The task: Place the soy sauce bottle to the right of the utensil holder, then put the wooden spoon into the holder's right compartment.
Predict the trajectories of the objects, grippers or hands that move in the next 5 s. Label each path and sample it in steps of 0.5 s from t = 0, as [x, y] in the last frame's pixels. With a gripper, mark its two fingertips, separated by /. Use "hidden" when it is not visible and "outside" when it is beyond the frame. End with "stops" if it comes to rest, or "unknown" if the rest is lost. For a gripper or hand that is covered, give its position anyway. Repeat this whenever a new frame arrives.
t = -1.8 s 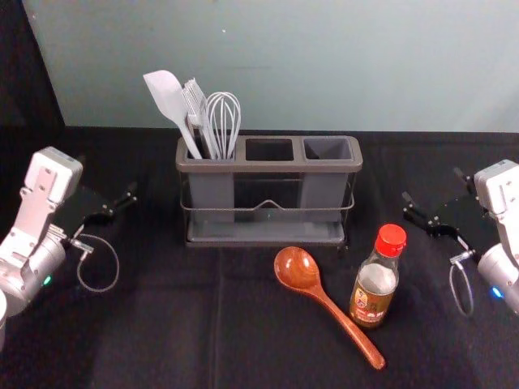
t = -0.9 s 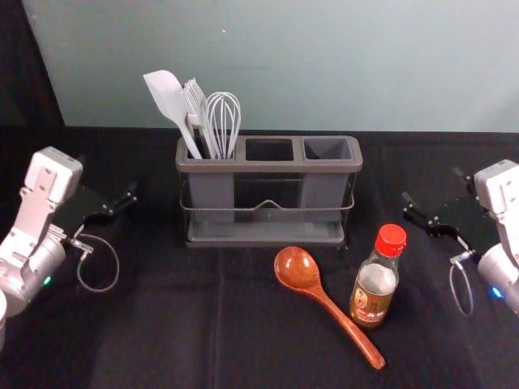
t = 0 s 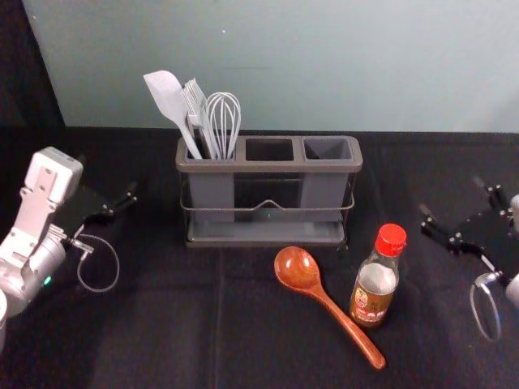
red-capped soy sauce bottle: [376, 279] [376, 279] [376, 279] [376, 279] [376, 279] [376, 279] [376, 279] [384, 272] [401, 264] [423, 255] [430, 255]
robot's right gripper: [422, 210]/[472, 184] [433, 241]/[483, 209] [414, 260]/[458, 220] [385, 267]/[423, 223] [367, 258]/[404, 218] [357, 255]/[392, 218] [363, 245]/[382, 226] [369, 241]/[384, 226] [396, 218]/[412, 203] [418, 213]/[436, 199] [425, 216]/[443, 202]

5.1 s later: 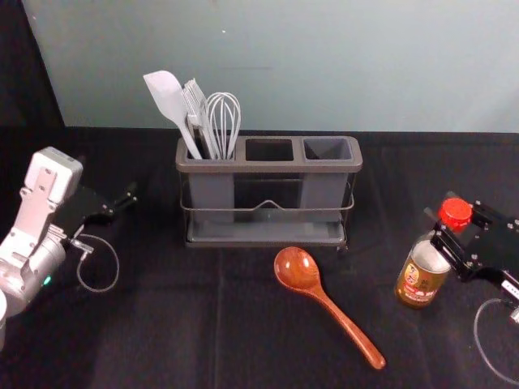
red-capped soy sauce bottle: [431, 256] [431, 227] [411, 211] [394, 197] [385, 189] [379, 185] [375, 187] stops
robot's right gripper: [425, 216]/[443, 202] [423, 191]/[440, 178] [406, 170]/[421, 158] [384, 162]/[400, 150] [377, 153]/[393, 143] [372, 149]/[387, 139] [367, 150]/[383, 140] [364, 150]/[399, 129] [370, 146]/[414, 117] [361, 184]/[404, 147] [340, 228]/[380, 188]

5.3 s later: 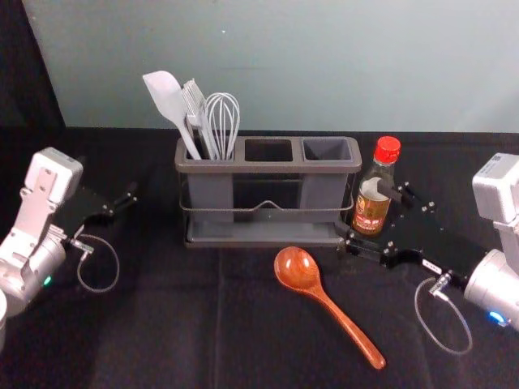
wooden spoon: [324, 301] [324, 301] [324, 301] [324, 301] [324, 301] [324, 301] [324, 301] [324, 301] [324, 301] [325, 301] [335, 307]
robot's right gripper: [338, 229]/[379, 189] [336, 233]/[374, 195] [313, 302]/[345, 266] [296, 302]/[329, 269] [285, 293]/[320, 262] [283, 288]/[318, 257] [277, 284]/[312, 252] [271, 282]/[306, 251] [270, 283]/[304, 252] [273, 282]/[302, 257] [281, 286]/[311, 259]

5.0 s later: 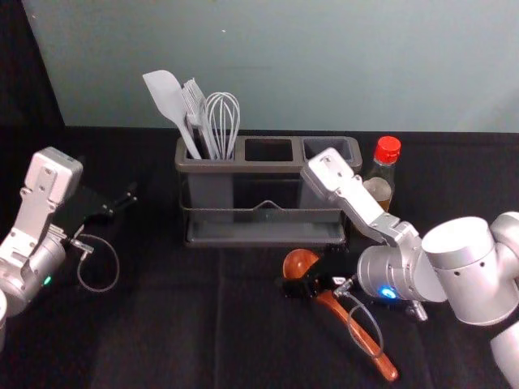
wooden spoon: [335, 307] [359, 313] [375, 319] [374, 319] [374, 260] [381, 193] [386, 131] [374, 83] [359, 60] [341, 54] [326, 51]
robot's right gripper: [281, 286]/[311, 259] [301, 291]/[331, 261] [314, 299]/[344, 268] [314, 299]/[344, 268] [307, 219]/[345, 187] [334, 155]/[382, 124] [352, 85]/[407, 55] [340, 37]/[394, 10] [322, 12]/outside [298, 12]/outside [291, 10]/outside

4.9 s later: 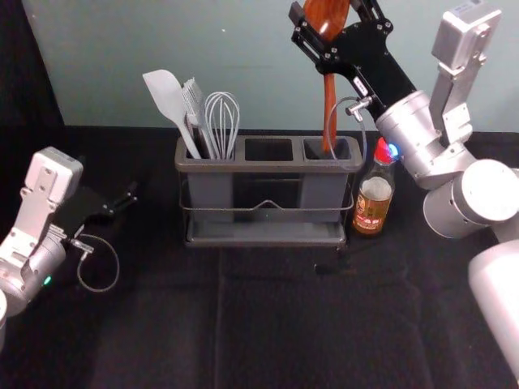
wooden spoon: [328, 49] [319, 59] [319, 88] [319, 114] [319, 128] [321, 140] [322, 145] stops
robot's right gripper: [293, 11]/outside [284, 22]/[329, 0] [285, 54]/[328, 33] [287, 78]/[328, 59] [287, 91]/[328, 72] [284, 91]/[333, 70] [299, 69]/[353, 45] [322, 112]/[380, 83] [347, 204]/[405, 174] [432, 224]/[492, 207] [431, 204]/[486, 185]

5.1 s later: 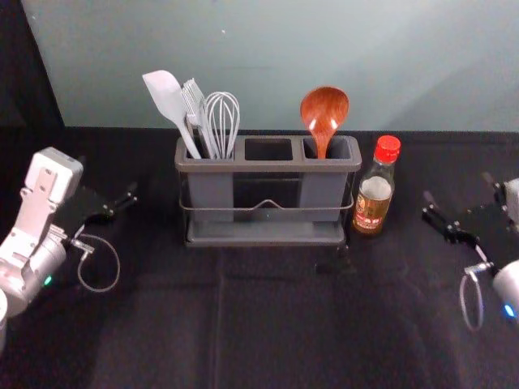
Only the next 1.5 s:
robot's right gripper: [427, 200]/[482, 181] [415, 182]/[468, 162] stops

